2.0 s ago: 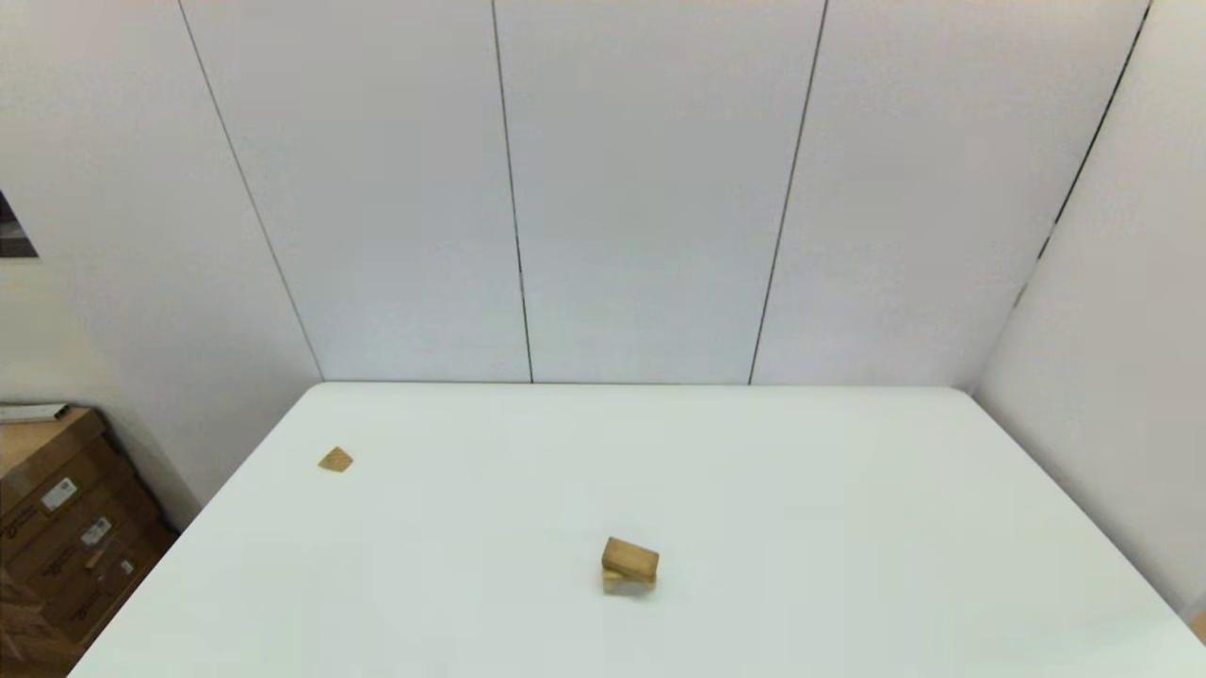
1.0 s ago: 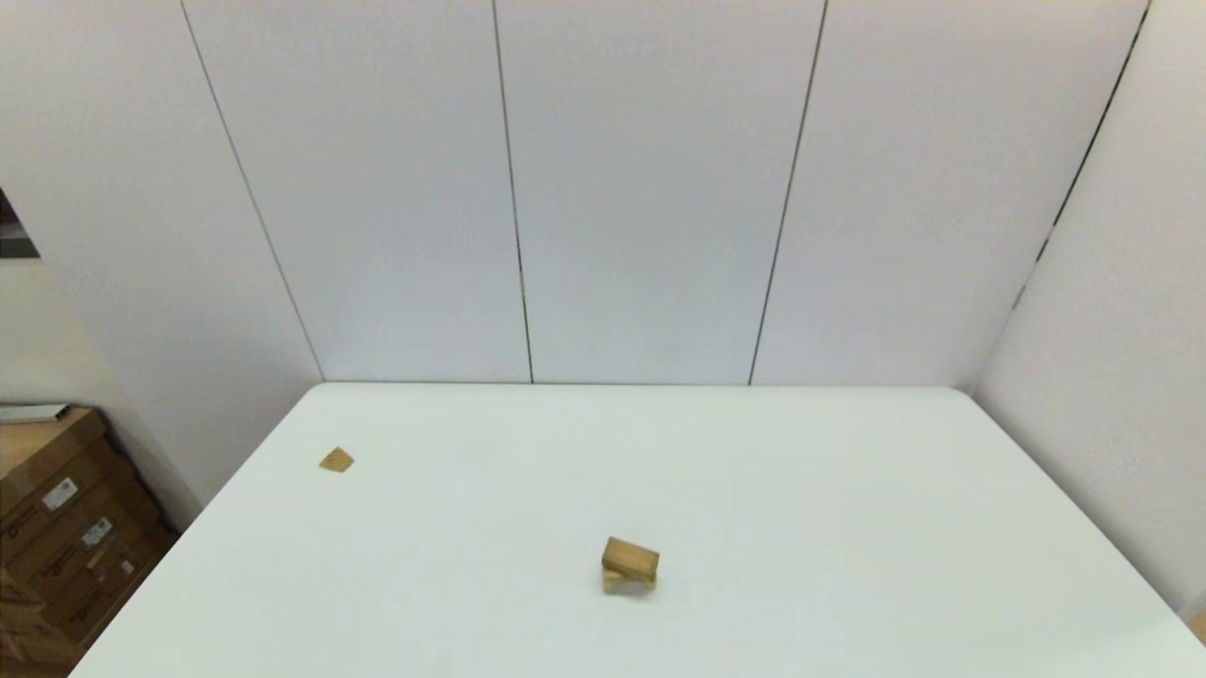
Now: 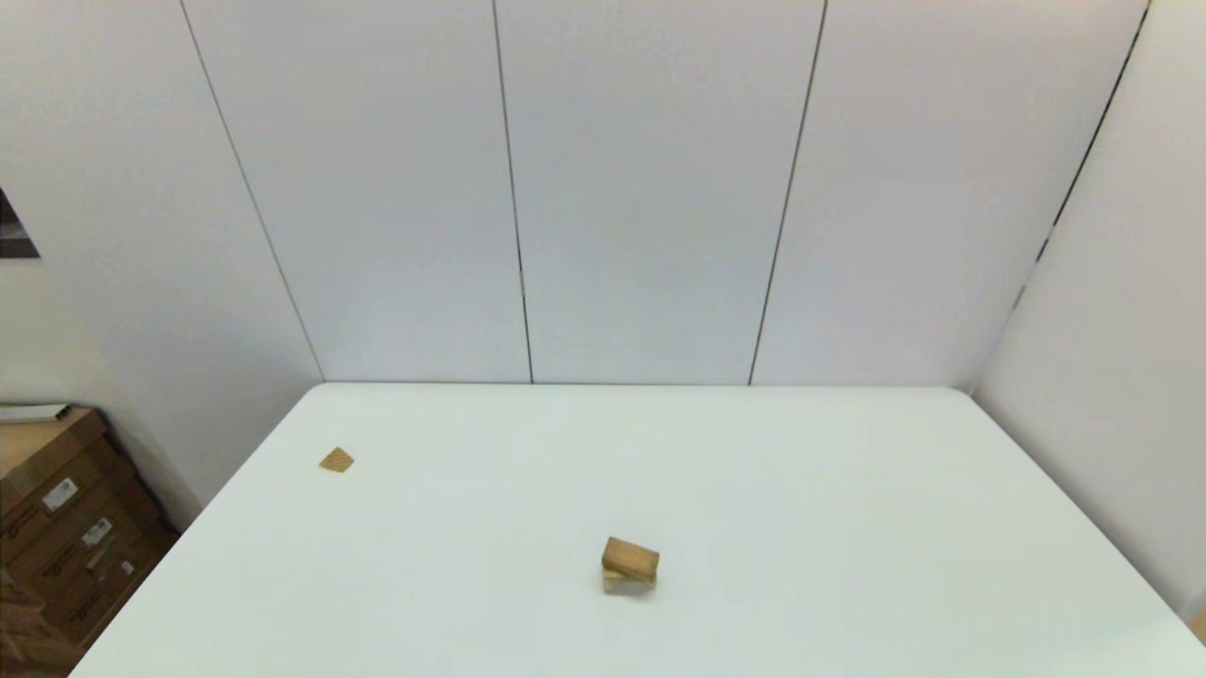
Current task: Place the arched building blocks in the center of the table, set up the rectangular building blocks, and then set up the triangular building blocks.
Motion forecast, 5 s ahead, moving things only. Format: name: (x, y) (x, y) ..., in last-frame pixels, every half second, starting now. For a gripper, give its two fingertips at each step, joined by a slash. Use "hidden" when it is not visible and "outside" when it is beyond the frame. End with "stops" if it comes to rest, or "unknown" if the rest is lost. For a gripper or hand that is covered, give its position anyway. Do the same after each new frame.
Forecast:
robot's left gripper: outside outside outside outside outside outside outside outside outside outside outside/(109, 543)

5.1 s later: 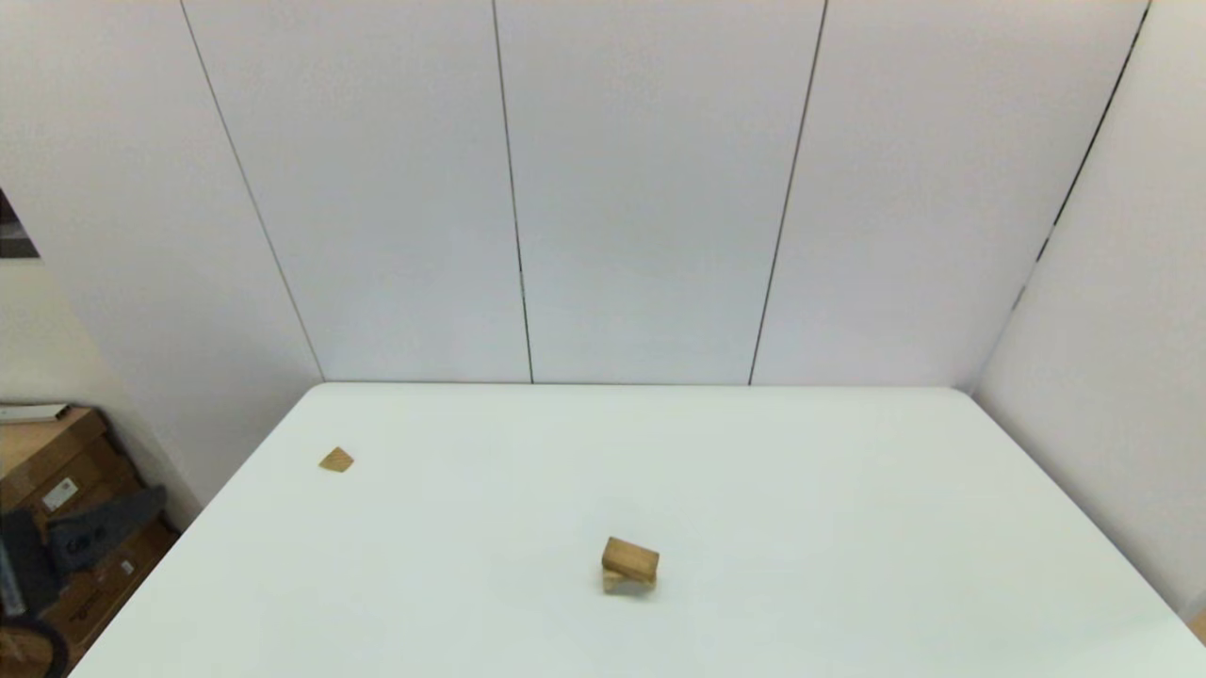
robot's left gripper: (15, 525)/(153, 496) (155, 424)/(260, 366) (238, 460)/(315, 395) (265, 469)/(324, 409) (291, 472)/(343, 416) (305, 479)/(354, 424) (304, 490)/(352, 436) (290, 485)/(337, 432) (293, 483)/(343, 433) (290, 488)/(343, 440) (291, 490)/(344, 442)

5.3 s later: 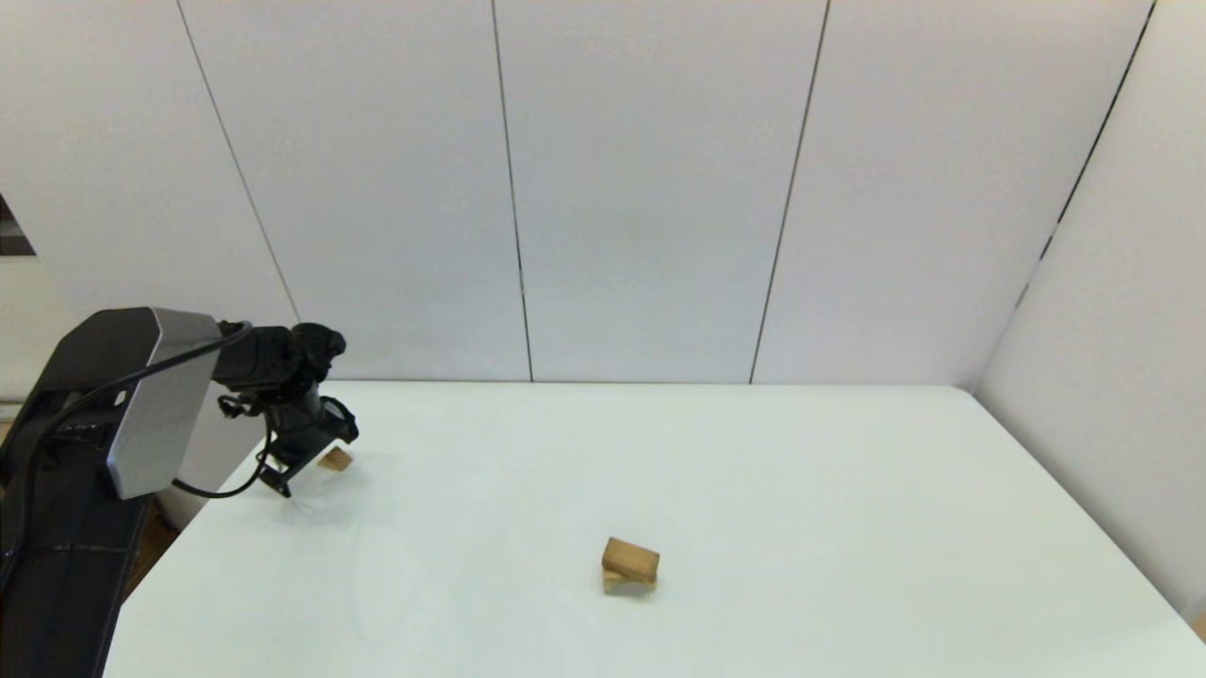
triangular wooden block: (335, 460) (335, 460) (335, 460) (331, 463) (326, 466) (317, 472) (347, 456) (447, 419) (495, 451) (543, 482) (582, 499)
robot's left gripper: (292, 490)/(344, 442) (290, 491)/(343, 442) (286, 493)/(339, 445) (286, 494)/(339, 446) (297, 484)/(330, 455) (309, 473)/(319, 464) (329, 453)/(340, 445) (459, 401)/(473, 396) (538, 448)/(553, 454) (550, 467)/(558, 481) (579, 486)/(584, 501)

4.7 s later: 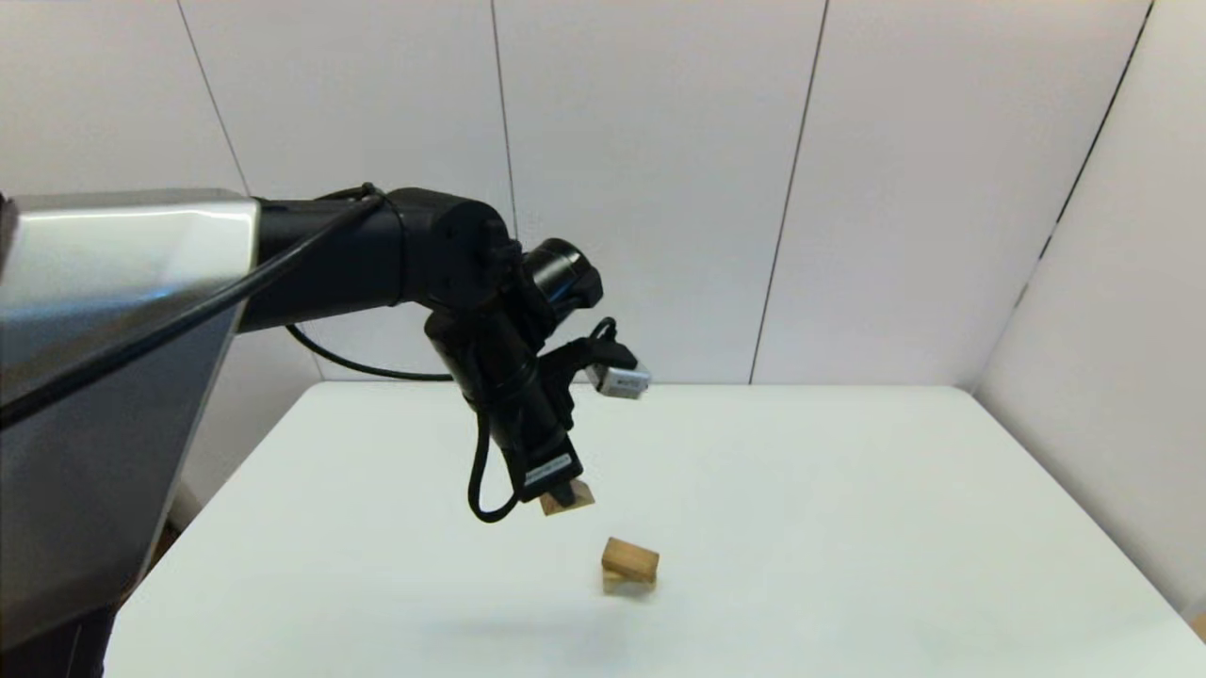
triangular wooden block: (565, 497) (597, 500) (623, 505) (622, 518) (628, 532) (633, 541) (628, 541) (629, 542) (627, 544) (629, 548) (635, 552)
robot's left gripper: (562, 483)/(567, 497) (611, 479)/(615, 493) (617, 496)/(619, 510) (617, 508)/(619, 522) (629, 522)/(630, 536) (632, 529)/(633, 543) (627, 532)/(627, 546) (627, 532)/(626, 546) (626, 535)/(626, 549) stops

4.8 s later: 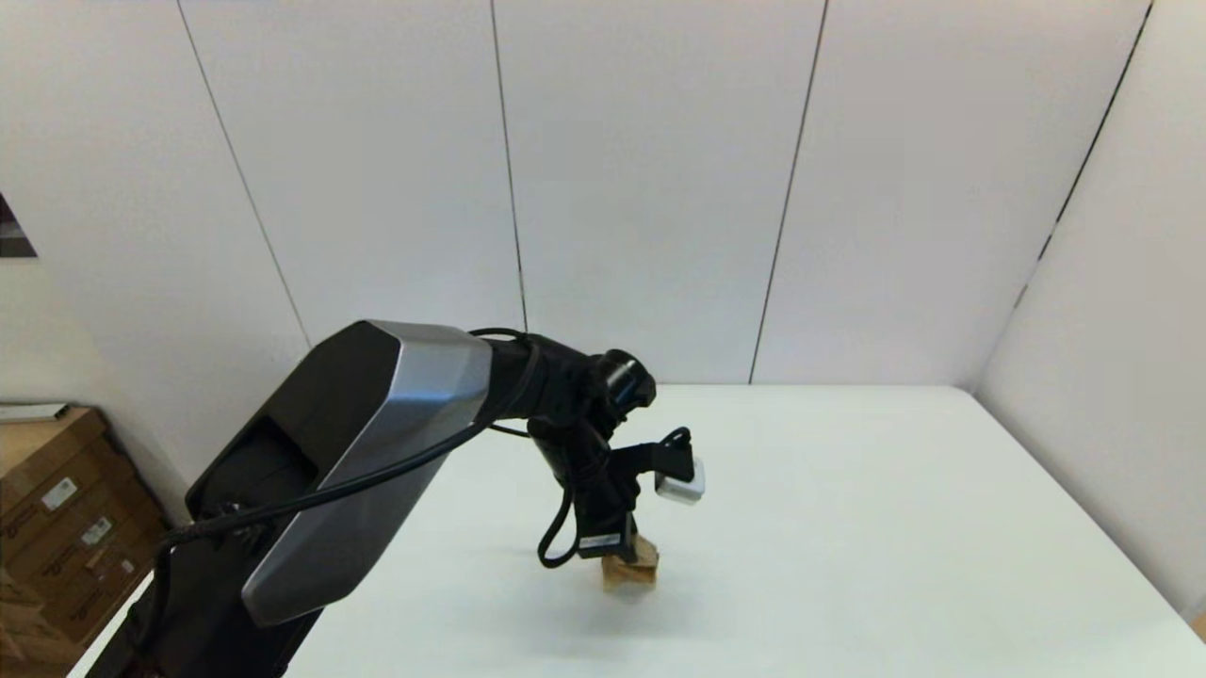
robot's left gripper: (631, 538)/(630, 553) (630, 541)/(630, 555) (630, 539)/(630, 553) (630, 537)/(630, 552) (630, 536)/(630, 550) (631, 517)/(633, 566) (616, 463)/(625, 529) (558, 346)/(602, 413) (228, 145)/(323, 203) outside outside

